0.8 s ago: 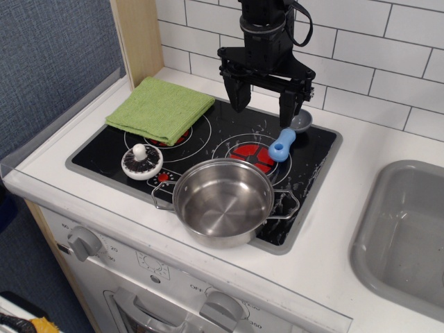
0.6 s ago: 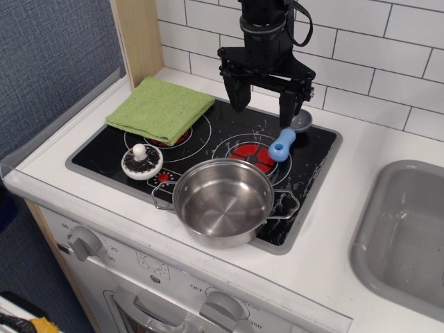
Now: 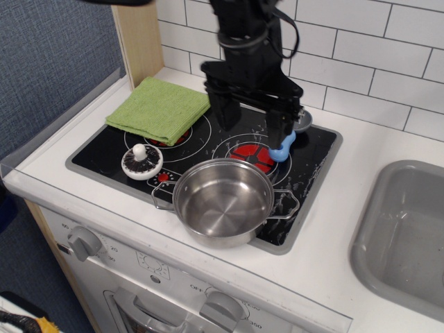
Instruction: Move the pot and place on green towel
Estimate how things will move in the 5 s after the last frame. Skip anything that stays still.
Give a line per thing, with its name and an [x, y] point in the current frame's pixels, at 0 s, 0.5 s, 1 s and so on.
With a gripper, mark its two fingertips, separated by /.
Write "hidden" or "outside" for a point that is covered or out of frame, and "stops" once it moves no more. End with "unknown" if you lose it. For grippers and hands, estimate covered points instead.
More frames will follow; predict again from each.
stainless steel pot: [224, 203] [224, 203] [223, 203] [223, 204] [227, 199] [232, 193] [206, 127] [180, 94] [158, 93] [144, 98] [138, 103]
black robot gripper: [228, 130]/[276, 147] [204, 176]/[250, 204] [220, 204]/[263, 240] [235, 232]/[277, 276] [248, 233]/[275, 263] [259, 229]/[270, 238] [240, 151]/[247, 155] [215, 111]/[222, 115] [191, 108]/[198, 112] [174, 110]/[182, 114] [167, 105]/[184, 111]

